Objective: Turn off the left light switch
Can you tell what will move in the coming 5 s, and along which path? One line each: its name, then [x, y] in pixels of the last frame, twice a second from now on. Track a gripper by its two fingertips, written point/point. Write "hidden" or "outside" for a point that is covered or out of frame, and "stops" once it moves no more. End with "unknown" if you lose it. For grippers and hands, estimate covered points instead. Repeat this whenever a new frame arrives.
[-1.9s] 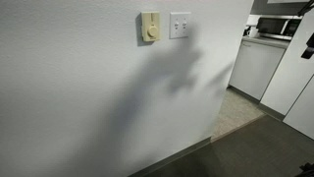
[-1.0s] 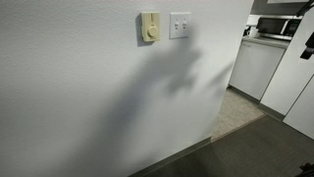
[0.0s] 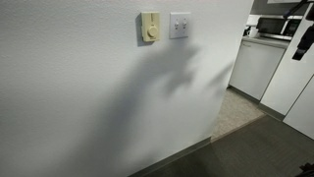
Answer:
gripper: [302, 52]/[297, 59] [295, 51]/[293, 59] [295, 51]/[294, 59] [295, 51]/[294, 59] [295, 51]/[293, 59] [289, 50]/[288, 59] [274, 49]/[274, 59] [258, 49]/[258, 60] [246, 48]/[246, 59] [229, 46]/[234, 58] [225, 47]/[231, 58]

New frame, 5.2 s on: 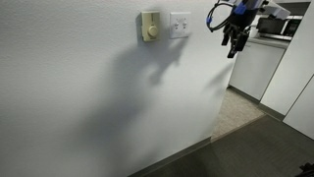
gripper: [223, 45]/[230, 57] [217, 38]/[224, 50] [207, 33]/[217, 47] [204, 33]/[214, 47] [185, 27]/[198, 42] [181, 18]/[193, 33] [174, 21]/[186, 34] [174, 21]/[185, 34] [170, 21]/[182, 35] [171, 22]/[182, 36] [177, 21]/[187, 35]

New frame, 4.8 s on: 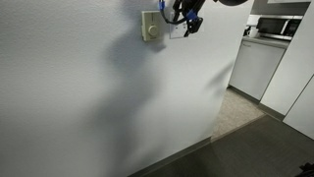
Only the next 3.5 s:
gripper: [175, 21]/[185, 35] [180, 23]/[189, 36] [180, 23]/[189, 37] [177, 24]/[187, 38] [173, 37]/[182, 50] [173, 42]/[182, 54] [172, 42]/[182, 54] [169, 39]/[181, 51]

